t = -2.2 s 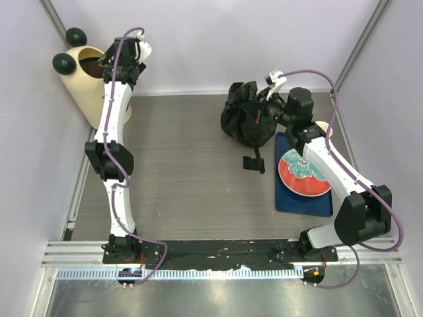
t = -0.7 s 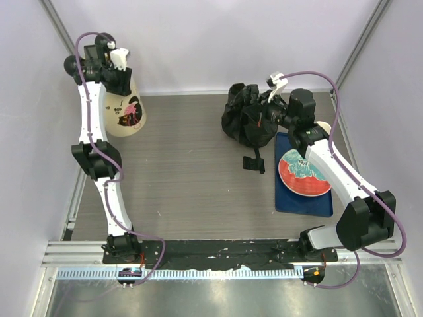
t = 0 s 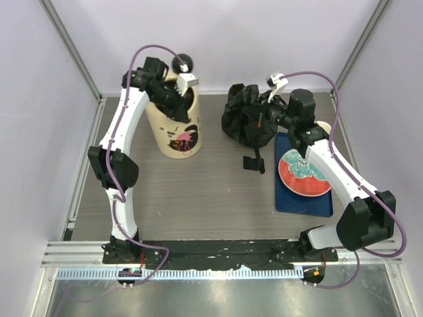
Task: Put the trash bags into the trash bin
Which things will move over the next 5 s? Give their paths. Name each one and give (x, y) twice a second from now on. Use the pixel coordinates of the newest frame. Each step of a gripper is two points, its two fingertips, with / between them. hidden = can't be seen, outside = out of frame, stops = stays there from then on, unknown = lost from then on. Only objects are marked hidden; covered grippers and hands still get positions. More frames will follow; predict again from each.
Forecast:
cream bin cover with black ears: (170, 111) (180, 121) (179, 123) (180, 122) (184, 119) (189, 116) (192, 116) (193, 112) (197, 100) (201, 85) (198, 87)
brown inner bin: (174, 123) (182, 134) (182, 134) (183, 134) (189, 130) (194, 127) (195, 127) (194, 124) (198, 113) (201, 100) (198, 104)
robot's left gripper: (187, 120)/(188, 121) (186, 129)/(186, 134) (168, 105)/(174, 127) (170, 81)/(179, 100) (176, 77)/(180, 86) (183, 66)/(186, 74) (191, 69)/(193, 82) (191, 72)/(192, 78) (195, 55)/(196, 56) (201, 57)/(201, 58) (200, 41)/(200, 42)
robot's right gripper: (244, 110)/(244, 110) (245, 110)/(245, 110) (246, 110)/(246, 110) (246, 110)/(246, 110) (247, 109)/(247, 109) (248, 109)/(248, 109) (251, 109)/(251, 109) (254, 107)/(254, 107) (254, 107)/(254, 107) (255, 106)/(255, 106) (258, 105)/(258, 105)

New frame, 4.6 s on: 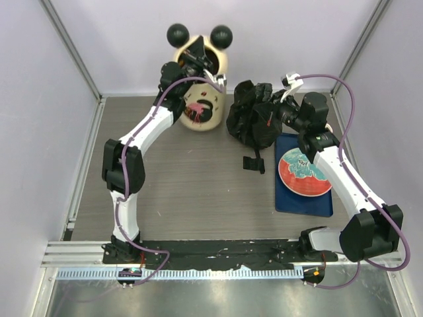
cream bin cover with black ears: (201, 80) (199, 88) (203, 89) (201, 78) (205, 86) (208, 42) (157, 37) (117, 76) (110, 95) (109, 97) (109, 99)
brown inner bin: (201, 97) (200, 105) (205, 107) hidden hidden (217, 104) stops
black trash bag: (254, 114) (256, 114) (256, 114) (258, 114) (261, 115) (262, 114) (263, 107) (267, 96) (263, 76) (255, 52) (229, 41)
robot's left gripper: (202, 37)/(202, 38) (203, 46)/(203, 47) (201, 45)/(201, 46) (202, 28)/(202, 29) (206, 42)/(206, 43) outside outside (95, 52)/(95, 53) (94, 62)/(100, 74) (95, 57)/(109, 72) (86, 55)/(113, 68)
robot's right gripper: (255, 106)/(255, 106) (258, 105)/(258, 105) (259, 105)/(259, 105) (259, 104)/(259, 104) (261, 104)/(261, 104) (262, 104)/(262, 104) (264, 101)/(264, 101) (276, 63)/(276, 63) outside outside outside

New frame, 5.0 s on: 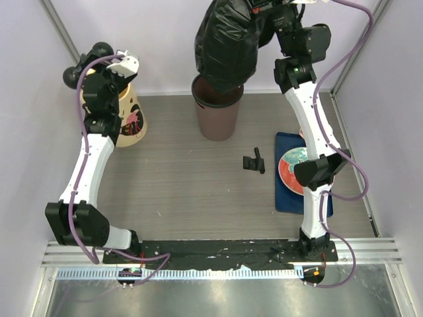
brown inner bin: (217, 104) (217, 104) (217, 104) (217, 104) (217, 104) (216, 104) (212, 105) (212, 107) (214, 116) (219, 128) (219, 128)
black trash bag: (230, 40) (213, 53) (220, 59) (234, 58) (230, 60) (228, 63) (221, 63) (221, 69) (225, 81) (228, 91) (228, 91)
robot's left gripper: (85, 55)/(113, 68) (135, 65)/(159, 74) (171, 82)/(188, 83) (188, 76)/(202, 80) (187, 82)/(200, 91) (198, 87)/(213, 92) (174, 58)/(193, 65) (185, 95)/(197, 97) (190, 108)/(195, 109) (180, 103)/(195, 106) (223, 110)/(229, 130)
robot's right gripper: outside (218, 13)/(218, 13) (237, 5)/(237, 5) (231, 25)/(231, 25) (226, 18)/(226, 18) (216, 27)/(216, 27) (211, 42)/(211, 42) (208, 48)/(208, 48) (207, 58)/(207, 58) (204, 62)/(204, 62) (201, 62)/(201, 62)

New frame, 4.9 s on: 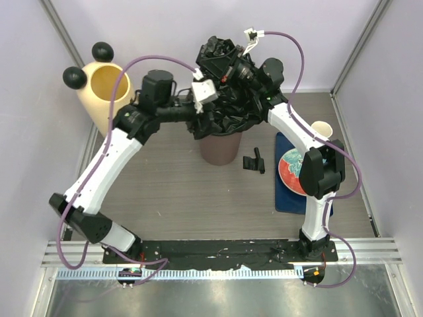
black trash bag: (228, 91) (228, 91) (226, 91) (225, 90) (223, 89) (219, 91) (215, 93) (213, 96) (211, 96) (212, 101) (212, 112)
robot's left gripper: (215, 108)/(222, 128) (241, 120)/(244, 142) (241, 118)/(244, 133) (242, 122)/(242, 122) (219, 114)/(219, 114) (218, 116)/(218, 120) (207, 97)/(213, 117) (185, 76)/(198, 88) (203, 84)/(204, 84) (172, 88)/(172, 88) (165, 124)/(165, 124)
robot's right gripper: (201, 62)/(201, 62) (201, 63)/(201, 63) (201, 66)/(201, 66) (201, 68)/(201, 68) (201, 66)/(201, 66) (201, 73)/(201, 73) (204, 71)/(204, 71) (200, 93)/(200, 93) (203, 102)/(203, 101) (240, 102)/(240, 102) (247, 128)/(247, 128)

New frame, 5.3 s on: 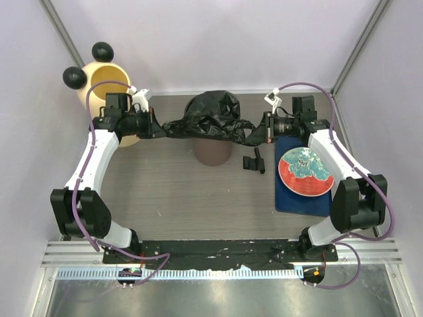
black trash bag: (211, 119) (211, 120) (210, 121) (209, 121) (209, 117) (209, 111) (210, 110) (210, 112) (211, 113) (210, 112) (213, 119)
robot's left gripper: (165, 134)/(165, 134) (160, 133)/(169, 134) (172, 102)/(182, 118) (198, 107)/(203, 122) (201, 100)/(203, 105) (190, 89)/(191, 90) (190, 102)/(190, 102) (165, 87)/(178, 94) (206, 101)/(212, 121) (202, 130)/(202, 130) (195, 157)/(195, 157)
robot's right gripper: (247, 140)/(247, 140) (246, 139)/(252, 137) (240, 130)/(248, 120) (234, 128)/(235, 126) (237, 119)/(237, 119) (250, 103)/(250, 103) (249, 114)/(249, 114) (246, 117)/(246, 117) (245, 115)/(245, 115) (250, 116)/(250, 116) (250, 126)/(250, 126)

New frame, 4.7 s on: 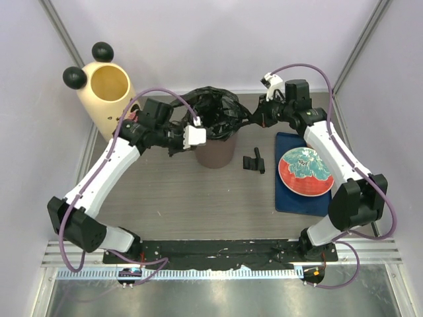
black trash bag: (210, 114) (215, 124) (213, 127) (213, 125) (212, 122) (212, 121) (212, 122) (211, 121) (209, 122) (209, 124) (206, 132)
robot's left gripper: (195, 148)/(195, 149) (195, 158)/(195, 158) (196, 140)/(196, 161) (201, 102)/(209, 123) (199, 95)/(202, 99) (191, 94)/(193, 94) (193, 111)/(193, 111) (162, 99)/(173, 100) (172, 120)/(180, 120) (174, 148)/(174, 148) (163, 164)/(163, 164)
robot's right gripper: (252, 119)/(252, 119) (254, 127)/(254, 127) (253, 125)/(253, 125) (250, 122)/(250, 122) (250, 118)/(250, 118) (248, 111)/(248, 111) (247, 122)/(247, 122) (243, 133)/(243, 133) (238, 136)/(238, 136) (243, 145)/(243, 145) (243, 160)/(243, 160)

